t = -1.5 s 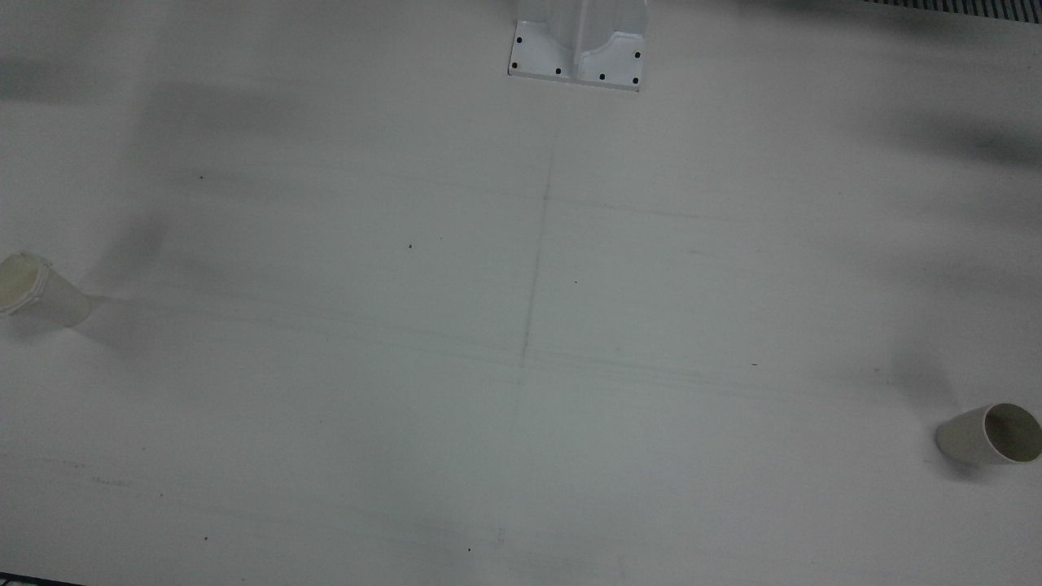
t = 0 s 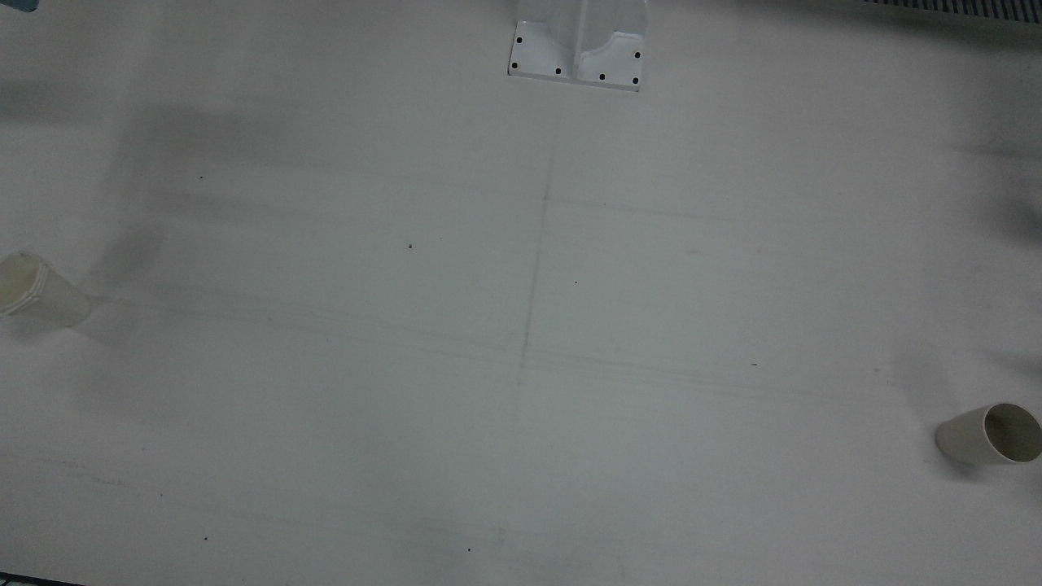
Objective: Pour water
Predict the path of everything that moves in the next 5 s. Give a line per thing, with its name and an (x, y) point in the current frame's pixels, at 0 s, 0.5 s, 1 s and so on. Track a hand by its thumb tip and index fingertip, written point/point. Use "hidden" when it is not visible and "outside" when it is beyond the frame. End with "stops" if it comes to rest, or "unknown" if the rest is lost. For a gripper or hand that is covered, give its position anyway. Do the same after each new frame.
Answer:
beige paper cup: (988, 435) (986, 434) (983, 433) (983, 433) (985, 432) (979, 426) (973, 417) (968, 404) (971, 401) stops
right robot hand: outside outside outside (950, 365)/(977, 497) (944, 380)/(977, 459) (937, 387)/(974, 451) (930, 384)/(971, 444) (923, 370)/(968, 433) (927, 367)/(976, 431) (933, 366)/(986, 430) (937, 364)/(993, 429)

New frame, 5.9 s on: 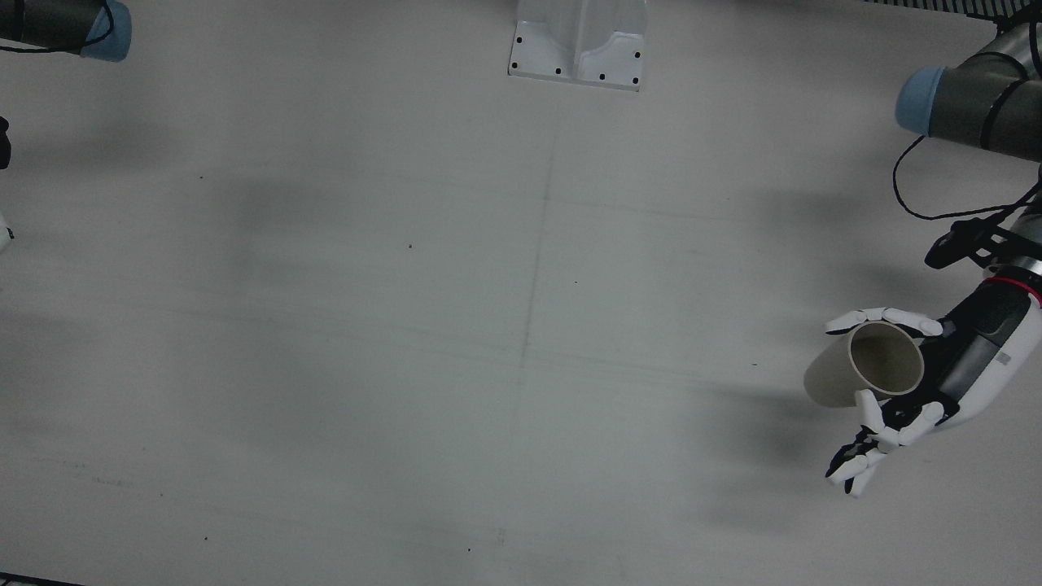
beige paper cup: (865, 365) (648, 310) (515, 282) (517, 297) (527, 312) (650, 321) (766, 332) (855, 347) (934, 362) (940, 377) (949, 396)
white cup with thick layered rim: hidden hidden hidden hidden (446, 224) (258, 193) (111, 168) hidden hidden hidden hidden
left robot hand: outside outside (111, 173)/(98, 209) (292, 183)/(317, 245) (451, 193)/(510, 277) (296, 201)/(318, 261) (174, 207)/(166, 247) outside outside outside outside
right robot hand: (825, 329)/(860, 392) (634, 273)/(628, 335) (516, 242)/(484, 306) (519, 254)/(487, 322) (529, 266)/(497, 337) (633, 280)/(628, 345) (733, 295)/(751, 355) (820, 310)/(848, 371) (896, 326)/(932, 386) (903, 343)/(937, 401) (913, 365)/(946, 420)

